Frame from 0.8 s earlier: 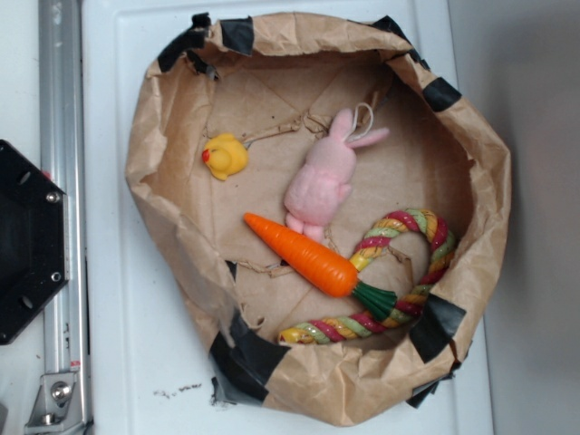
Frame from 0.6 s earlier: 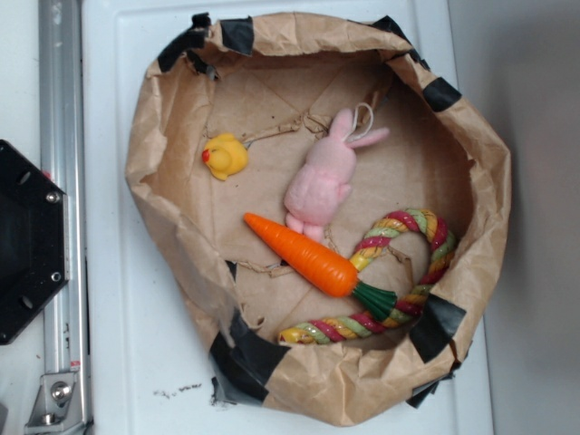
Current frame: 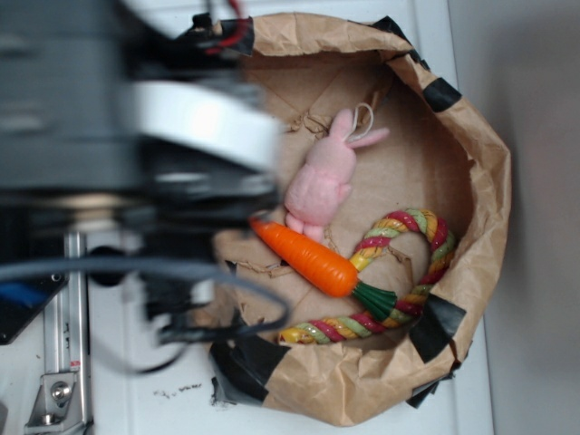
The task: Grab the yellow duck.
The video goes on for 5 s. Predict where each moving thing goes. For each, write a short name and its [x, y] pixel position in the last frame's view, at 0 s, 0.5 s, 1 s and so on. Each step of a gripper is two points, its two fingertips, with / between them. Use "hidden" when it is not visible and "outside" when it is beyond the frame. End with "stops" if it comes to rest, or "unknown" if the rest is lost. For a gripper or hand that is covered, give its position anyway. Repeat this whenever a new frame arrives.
black robot gripper: [186, 217]/[208, 113] [276, 187]/[308, 101] [274, 182]/[306, 98] [271, 177]/[305, 94] [258, 172]/[290, 94] [232, 162]/[265, 85] [216, 162]/[251, 87] [219, 179]/[260, 102] [224, 195]/[274, 114] [222, 201]/[276, 116] [225, 199]/[273, 120]

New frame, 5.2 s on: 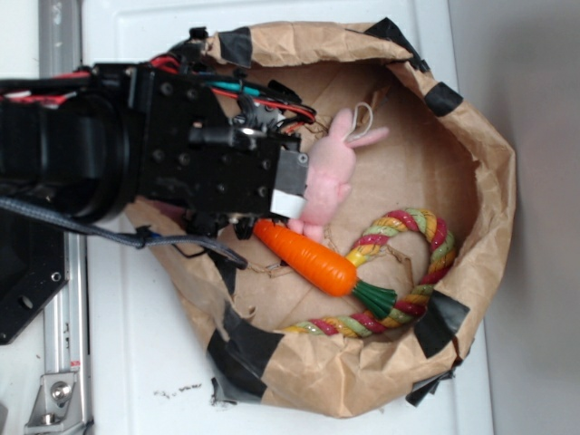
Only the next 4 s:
yellow rubber duck: hidden [268, 178] [295, 179] [308, 179] [307, 173] [313, 171] hidden hidden hidden
pink plush bunny: [324, 177] [329, 178] [350, 187] [357, 190] stops
black robot gripper: [227, 198]/[272, 121] [251, 193]/[275, 153] [281, 195]/[301, 159] [295, 194]/[314, 158] [292, 189]/[314, 150] [299, 191]/[323, 147] [303, 192]/[329, 147] [300, 188]/[326, 143] [297, 185]/[324, 140]

